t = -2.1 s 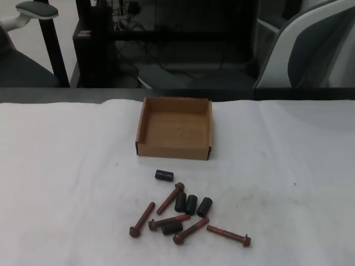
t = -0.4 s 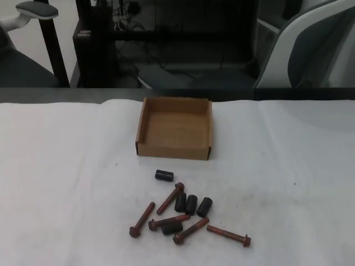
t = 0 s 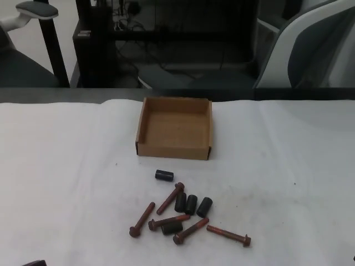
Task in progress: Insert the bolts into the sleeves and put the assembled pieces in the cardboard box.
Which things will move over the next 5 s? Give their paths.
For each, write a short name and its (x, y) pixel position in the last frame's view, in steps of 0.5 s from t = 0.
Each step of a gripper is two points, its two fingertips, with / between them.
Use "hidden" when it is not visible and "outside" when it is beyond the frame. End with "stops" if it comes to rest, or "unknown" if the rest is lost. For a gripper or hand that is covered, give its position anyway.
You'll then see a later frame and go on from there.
rusty bolt: (230, 236) (230, 236) (230, 236) (230, 236) hidden (230, 236) (230, 236) (231, 231) (232, 228) (231, 226) (227, 220)
robot's left gripper: outside (39, 260)/(60, 262) (36, 254)/(58, 257) (42, 208)/(66, 214) (51, 144)/(76, 154) (53, 143)/(77, 154) (55, 144)/(79, 156) (58, 145)/(80, 158) stops
robot's right gripper: outside outside outside (230, 255)/outside (191, 222)/(213, 247) (222, 210)/(231, 227) (223, 227)/(232, 243) (235, 228)/(242, 245) (235, 225)/(242, 242) (236, 222)/(242, 239) (234, 223)/(237, 229)

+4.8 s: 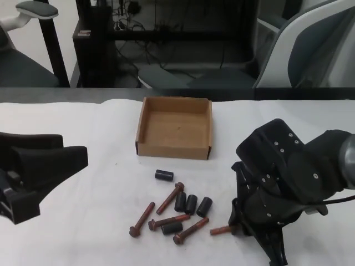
rusty bolt: (232, 228) (221, 211) (230, 184) (226, 182) (221, 180) (218, 179) (216, 181) (214, 182) (212, 181) (211, 179) (210, 176)
robot's left gripper: (57, 145)/(80, 158) (57, 144)/(81, 158) (57, 144)/(81, 159) (66, 165)/(89, 178) (89, 191)/(108, 213) (114, 173)/(129, 197) (144, 163)/(144, 193) (163, 152)/(160, 179) (166, 156)/(164, 182) (167, 166)/(164, 191) (167, 171)/(166, 184)
robot's right gripper: (237, 227)/(240, 236) (224, 208)/(227, 215) (233, 177)/(238, 182) (230, 171)/(235, 170) (223, 166)/(229, 166) (213, 174)/(219, 174) (210, 177)/(215, 176) (210, 177)/(215, 176) (209, 174)/(214, 173) (208, 173)/(213, 172) (207, 171)/(212, 170)

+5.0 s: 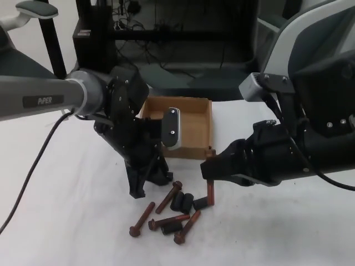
rusty bolt: (210, 176) (210, 176) (210, 176) (205, 151) (200, 121) (196, 94) (193, 87) (195, 88) (193, 90) (196, 88) (199, 85)
black sleeve: (164, 176) (157, 173) (150, 170) (154, 157) (160, 141) (165, 127) (167, 124) (182, 127) (177, 122) stops
robot's left gripper: (167, 171)/(166, 184) (163, 173)/(163, 183) (152, 171)/(152, 181) (139, 182)/(143, 192) (149, 155)/(157, 164) (160, 127)/(168, 134) (161, 125)/(170, 131) (181, 129)/(191, 136) (171, 121)/(181, 128) (171, 128)/(181, 135) (171, 130)/(181, 137)
robot's right gripper: (207, 171)/(212, 170) (207, 170)/(212, 169) (207, 170)/(212, 169) (202, 157)/(207, 157) (196, 105)/(201, 107) (198, 84)/(203, 87) (197, 80)/(201, 83) (194, 82)/(199, 85) (191, 82)/(196, 85) (193, 81)/(198, 84) (201, 77)/(206, 79)

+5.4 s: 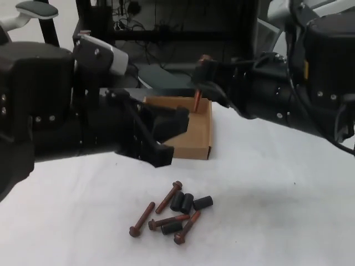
rusty bolt: (201, 83) (198, 79) (196, 74) (194, 73) (190, 79) (191, 80) (192, 79) (193, 76) (193, 73) (191, 77) (189, 77)
robot's right gripper: (199, 76)/(205, 78) (198, 63)/(204, 66) (197, 64)/(203, 66) (193, 65)/(199, 68) (188, 72)/(194, 74) (179, 80)/(185, 82) (194, 71)/(200, 74) (193, 66)/(199, 69) (193, 68)/(198, 70) (191, 70)/(197, 72) (189, 69)/(194, 72)

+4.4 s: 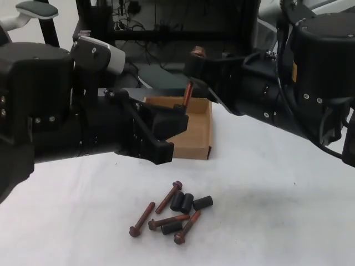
rusty bolt: (192, 77) (190, 77) (188, 77) (186, 78) (177, 94) (171, 100) (171, 108) (172, 115) (172, 123) (176, 119) (174, 128)
black sleeve: (177, 116) (178, 114) (179, 112) (180, 112) (174, 108) hidden hidden hidden (174, 118) (178, 114) (176, 123)
robot's left gripper: (173, 117)/(184, 123) (174, 117)/(184, 122) (174, 115)/(184, 121) (175, 111)/(185, 117) (169, 107)/(179, 113) (168, 108)/(178, 114) (159, 102)/(169, 107) (159, 102)/(169, 109) (173, 117)/(182, 121) (180, 107)/(188, 109) (169, 121)/(190, 126)
robot's right gripper: (191, 70)/(197, 72) (190, 69)/(196, 71) (187, 70)/(193, 72) (183, 73)/(189, 75) (171, 90)/(178, 90) (147, 90)/(181, 94) (146, 87)/(185, 93) (210, 103)/(248, 107) (258, 222)/(297, 207) (261, 238)/(296, 218) (261, 239)/(296, 218)

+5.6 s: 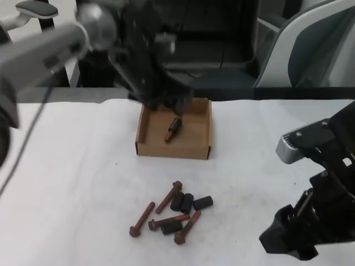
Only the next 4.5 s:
robot's left gripper: (161, 105)/(186, 111) (129, 128)/(160, 137) (89, 185)/(123, 205) (81, 185)/(116, 206) (82, 182)/(117, 203) (85, 167)/(119, 193) (86, 162)/(120, 188) stops
robot's right gripper: (268, 244)/(303, 222) (320, 215)/outside (318, 215)/outside (310, 206)/(350, 192) (265, 252)/(290, 217) (222, 228)/(224, 194) (233, 227)/(221, 195) (221, 218)/(209, 186) (216, 223)/(204, 193) (210, 214)/(201, 191)

